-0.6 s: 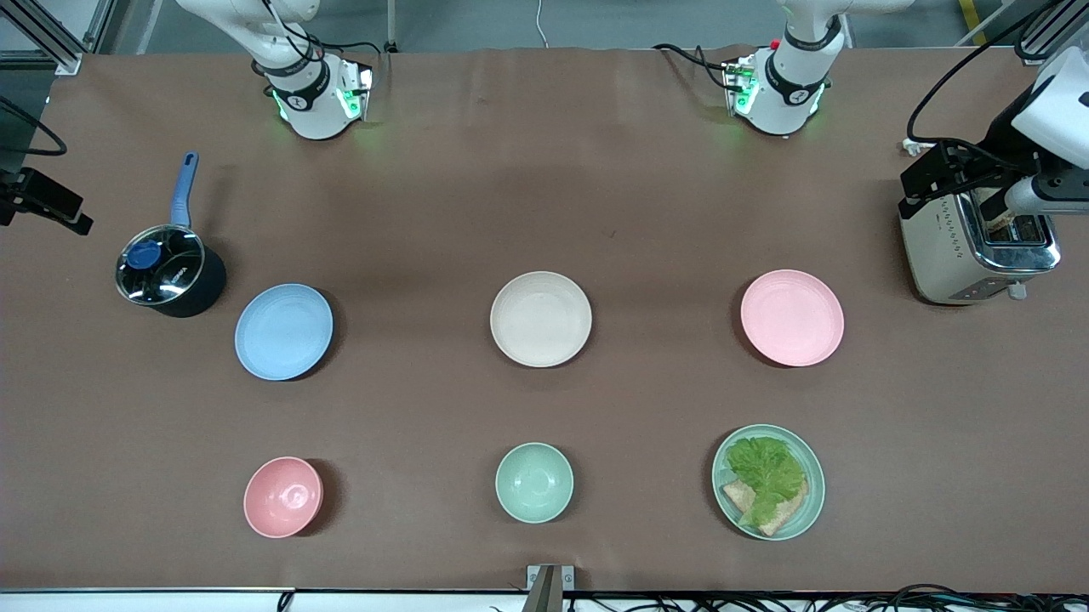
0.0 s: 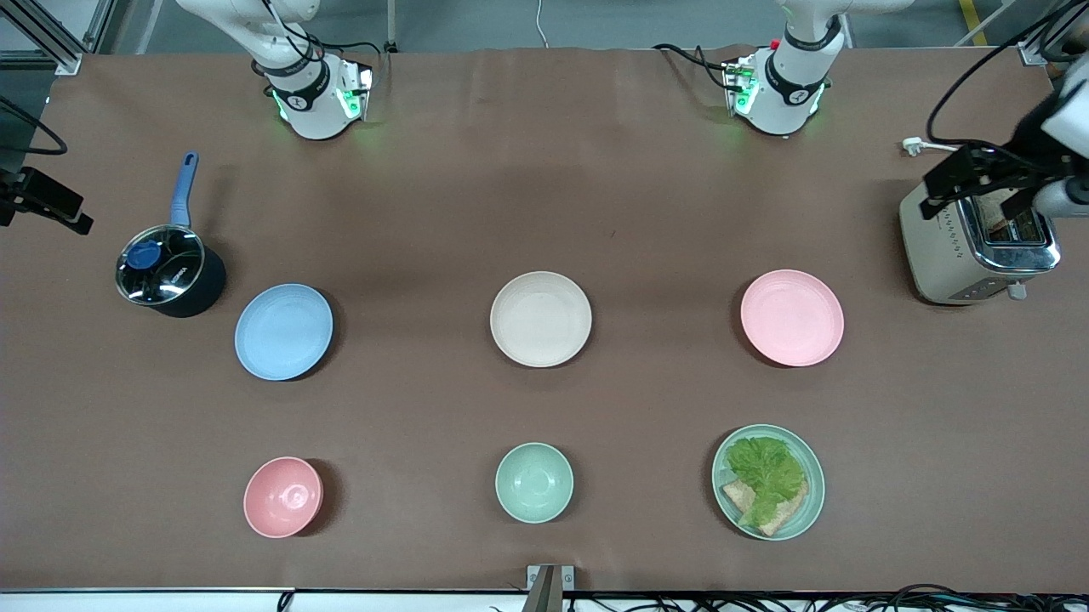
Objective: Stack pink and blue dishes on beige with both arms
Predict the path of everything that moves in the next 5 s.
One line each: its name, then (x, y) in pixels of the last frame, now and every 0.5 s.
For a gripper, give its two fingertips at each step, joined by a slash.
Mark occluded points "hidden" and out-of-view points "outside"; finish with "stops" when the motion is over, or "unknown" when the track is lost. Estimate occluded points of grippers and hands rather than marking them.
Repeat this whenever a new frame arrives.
pink plate: (791, 318) (791, 318) (791, 318) (791, 318) (787, 321) (784, 324) (728, 319) (641, 310) (555, 301) (546, 307) (542, 314)
blue plate: (282, 332) (282, 332) (282, 332) (283, 332) (283, 332) (284, 332) (266, 334) (251, 337) (258, 338) (327, 334) (400, 330)
robot's left gripper: (928, 213)/(1002, 213) (971, 245)/(1024, 247) (892, 314)/(936, 321) (843, 328)/(874, 335) (828, 322)/(841, 324) (829, 327)/(830, 327) (799, 328)/(801, 329) (690, 309)/(692, 310) (602, 301)/(604, 302) (588, 310)/(594, 310) (596, 326)/(630, 326)
robot's right gripper: (14, 220)/(87, 228) (60, 253)/(121, 259) (127, 315)/(169, 317) (204, 329)/(236, 328) (228, 331)/(252, 329) (243, 328)/(256, 327) (245, 329)/(246, 329) (190, 325)/(192, 325) (208, 321)/(210, 322) (274, 313)/(277, 314) (333, 315)/(336, 316)

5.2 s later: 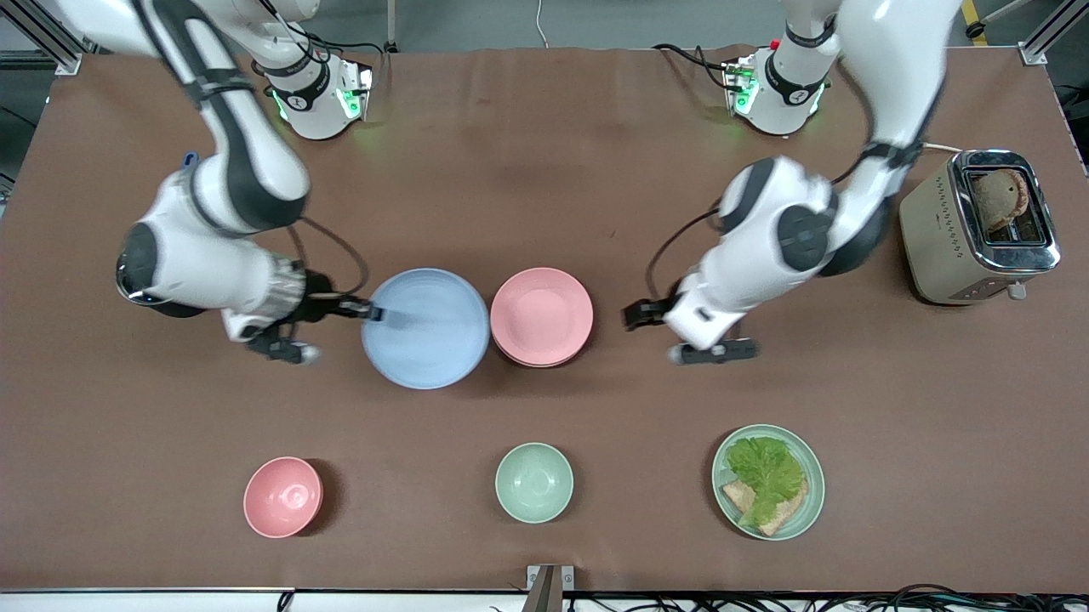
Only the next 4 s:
blue plate: (425, 328) (494, 314) (533, 306) (539, 306) stops
robot's left gripper: (629, 325)/(675, 322) (779, 296)/(835, 296) (887, 221)/(956, 222) (915, 198)/(989, 200) (919, 201)/(993, 202) (918, 199)/(993, 200) (917, 196)/(991, 196) stops
robot's right gripper: (376, 314)/(379, 314) (466, 296)/(468, 296) (490, 294)/(492, 294) (496, 295)/(499, 295) (487, 299)/(507, 301) (347, 293)/(391, 300) (150, 263)/(203, 272) (8, 204)/(80, 213) (28, 232)/(96, 242)

